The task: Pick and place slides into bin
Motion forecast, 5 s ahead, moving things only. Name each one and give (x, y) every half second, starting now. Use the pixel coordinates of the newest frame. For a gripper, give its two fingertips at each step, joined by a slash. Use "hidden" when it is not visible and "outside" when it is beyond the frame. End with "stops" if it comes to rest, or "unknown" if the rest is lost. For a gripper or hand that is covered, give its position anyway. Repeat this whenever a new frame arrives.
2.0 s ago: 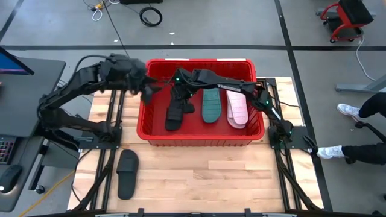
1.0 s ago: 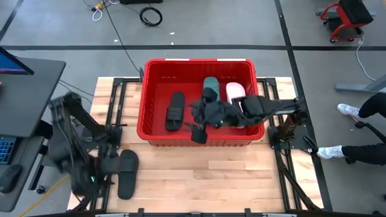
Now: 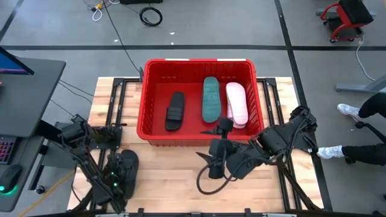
black slide sandal: (127, 174) (127, 173) (140, 167) (155, 156) (177, 126) (178, 115) (182, 98) (184, 96) (187, 92) (187, 78) (178, 82)
robot's left gripper: (121, 160)/(123, 170) (123, 160)/(124, 162) (134, 172)/(134, 173) (155, 139)/(155, 140) (175, 109)/(175, 109) (172, 93)/(172, 93) (175, 76)/(176, 77) (181, 81)/(182, 82) (178, 79)/(181, 82) (149, 90)/(158, 106) (131, 90)/(138, 103)
robot's right gripper: (197, 153)/(201, 134) (202, 155)/(206, 136) (209, 150)/(213, 130) (206, 158)/(210, 138) (189, 166)/(196, 149) (179, 152)/(182, 138) (176, 133)/(178, 125) (175, 117)/(179, 113) (176, 114)/(179, 110) (174, 104)/(181, 99) (168, 99)/(180, 94)

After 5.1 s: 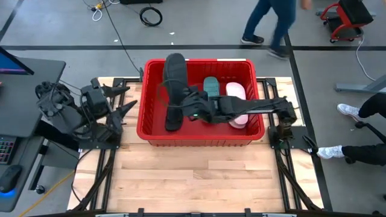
black slide sandal: (176, 83) (176, 89) (176, 95) (176, 100) (175, 104) (174, 108) stops
robot's left gripper: (131, 88)/(137, 101) (128, 85)/(136, 95) (124, 74)/(133, 80) (125, 73)/(134, 79) (126, 75)/(135, 81) (126, 75)/(135, 81) (126, 75)/(135, 82) (127, 77)/(136, 84) (130, 84)/(138, 91) (129, 84)/(137, 91) (127, 83)/(135, 90)
robot's right gripper: (169, 101)/(181, 96) (172, 106)/(184, 103) (172, 108)/(183, 108) (169, 110)/(179, 111) (168, 110)/(181, 111) (168, 112)/(181, 112) (167, 113)/(181, 114) (167, 114)/(181, 113) (168, 122)/(181, 121) (168, 119)/(182, 116) (171, 119)/(184, 115)

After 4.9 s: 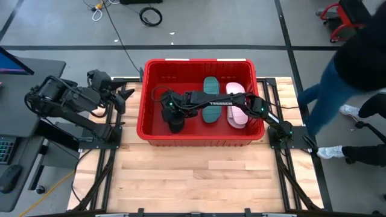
robot's left gripper: (127, 83)/(135, 90) (127, 83)/(135, 90) (126, 83)/(135, 90) (126, 82)/(134, 91) (129, 86)/(135, 95) (134, 85)/(139, 91) (158, 93)/(158, 93) (178, 93)/(178, 93) (137, 74)/(138, 74) (135, 88)/(135, 90) (130, 110)/(129, 113)
robot's right gripper: (170, 118)/(183, 116) (171, 119)/(182, 111) (173, 126)/(184, 117) (179, 128)/(189, 119) (190, 98)/(197, 90) (208, 104)/(211, 101) (234, 94)/(234, 93) (268, 93)/(268, 93) (287, 87)/(287, 87) (284, 82)/(284, 82) (286, 95)/(285, 94)

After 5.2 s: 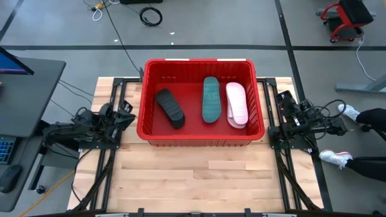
robot's left gripper: (134, 116)/(133, 118) (143, 124)/(142, 126) (146, 129)/(145, 131) (143, 126)/(142, 129) stops
robot's right gripper: (286, 98)/(286, 97) (259, 109)/(259, 108) (249, 115)/(249, 113) (249, 114)/(249, 113) (265, 104)/(265, 103) (288, 92)/(288, 91) (314, 81)/(314, 79) (316, 85)/(316, 84) (260, 111)/(260, 110) (248, 116)/(248, 115) (247, 117)/(247, 116)

